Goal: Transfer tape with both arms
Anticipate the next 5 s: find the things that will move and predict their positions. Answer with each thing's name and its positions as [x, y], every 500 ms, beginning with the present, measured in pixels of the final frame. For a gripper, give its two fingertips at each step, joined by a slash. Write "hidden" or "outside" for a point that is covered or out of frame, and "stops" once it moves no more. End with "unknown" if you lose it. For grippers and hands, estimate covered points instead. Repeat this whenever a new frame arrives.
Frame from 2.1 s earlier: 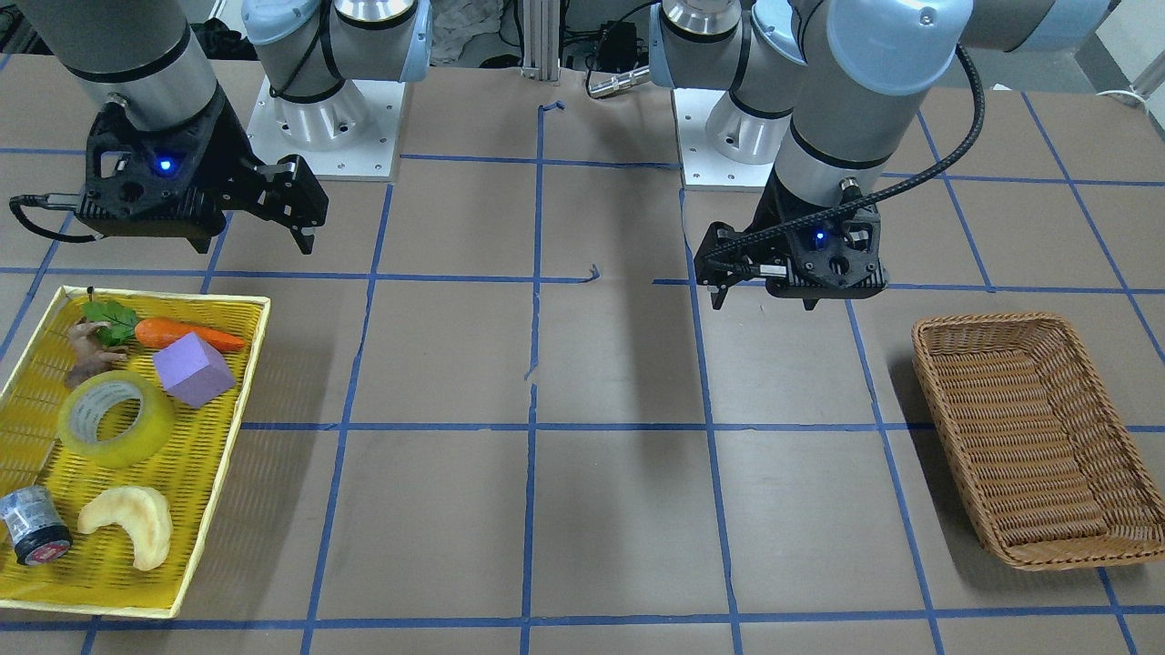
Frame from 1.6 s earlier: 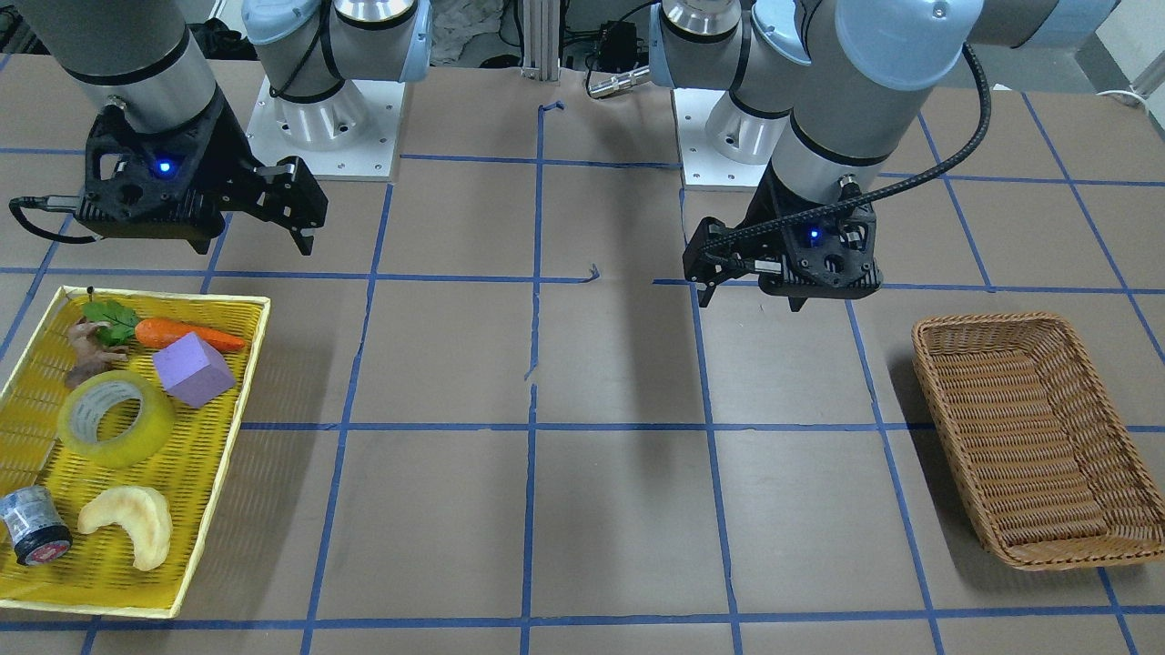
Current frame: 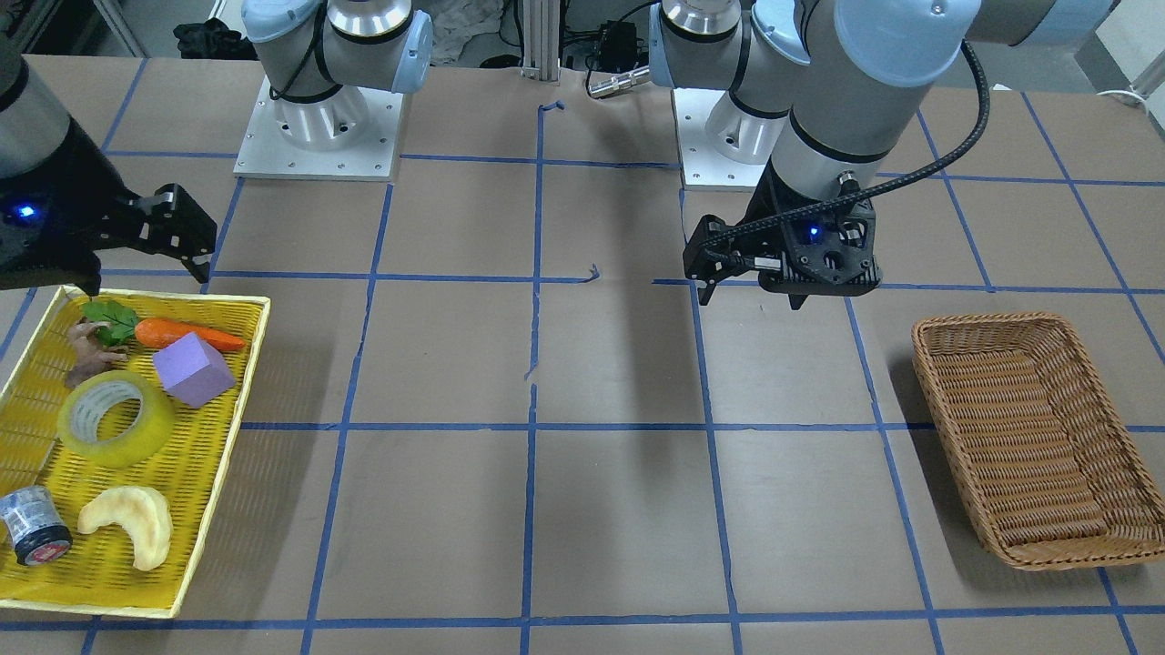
yellow tape roll: [115, 418] [115, 418] [115, 418] [115, 418] [115, 418] [123, 427] [134, 438] [145, 449] [241, 452] [384, 450] [516, 451]
robot's right gripper: [204, 275]/[104, 287] [118, 321]/[25, 340] [106, 388]/[23, 417] [101, 423]/[24, 458] [116, 418]/[56, 446] [96, 426]/[79, 434] [61, 433]/[42, 441] [69, 457]/[48, 466] [219, 470]/[198, 477] [399, 453]/[380, 456] [489, 454]/[472, 457]

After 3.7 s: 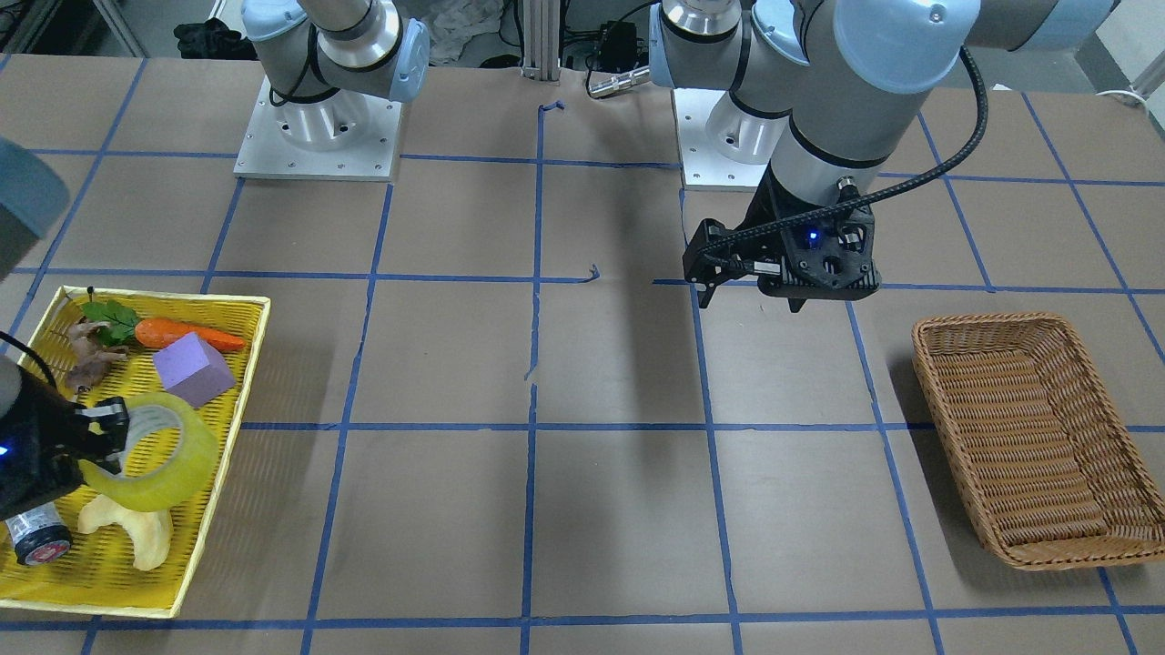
yellow tape roll: [149, 453] [293, 451] [436, 449] [517, 463] [521, 497] [526, 532] stops
robot's left gripper: [785, 305]/[703, 302] [786, 305]/[704, 302] [786, 304]/[704, 302] [789, 304]/[708, 302] [794, 307]/[713, 302] [791, 310]/[711, 305] [790, 334]/[708, 330] [725, 401]/[643, 391] [638, 478]/[560, 463] [605, 532]/[532, 517] [595, 540]/[532, 527]
robot's right gripper: [113, 465]/[92, 474] [289, 467]/[268, 472] [446, 443]/[428, 446] [498, 482]/[482, 485] [501, 527]/[485, 530] [517, 522]/[459, 528] [438, 420]/[350, 425] [336, 267]/[243, 272] [335, 237]/[242, 243] stops

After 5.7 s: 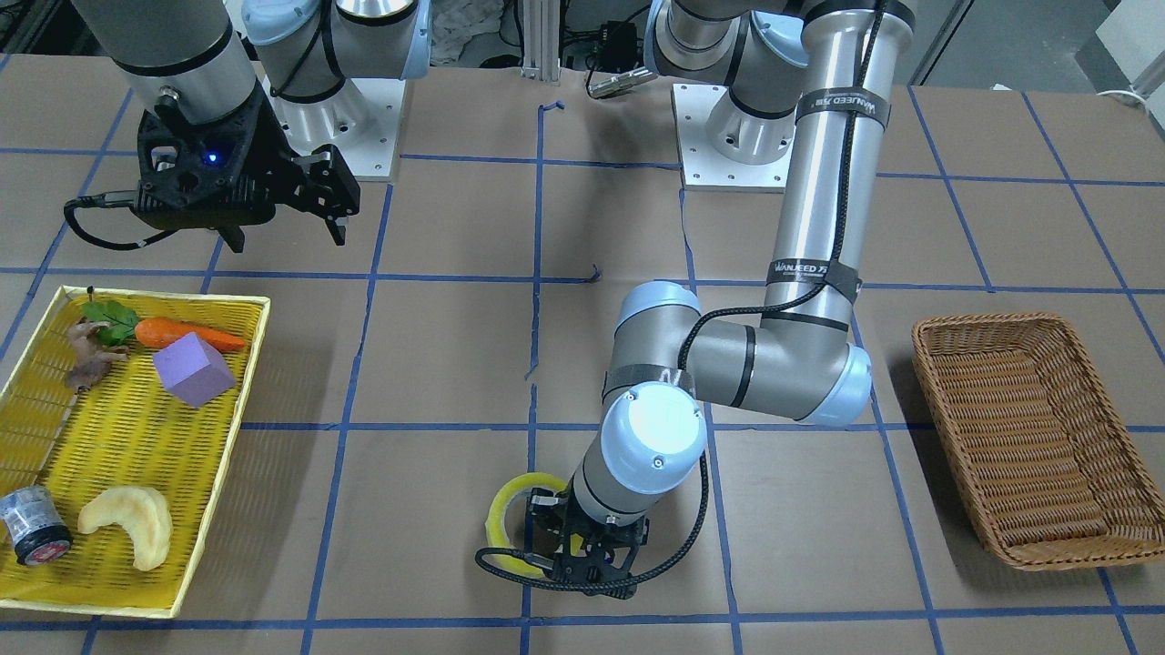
yellow tape roll: [530, 522] [705, 497] [879, 472] [971, 432] [1029, 406] [1016, 413] stops
robot's left gripper: [579, 538]/[563, 534] [708, 522]/[691, 519] [930, 473]/[912, 472] [1060, 411]/[1044, 410] [1057, 412]/[1042, 411] [1078, 415]/[1032, 414] [1076, 405]/[1013, 408] [942, 369]/[871, 370] [823, 316]/[742, 312] [804, 276]/[722, 271] [806, 269]/[725, 265]

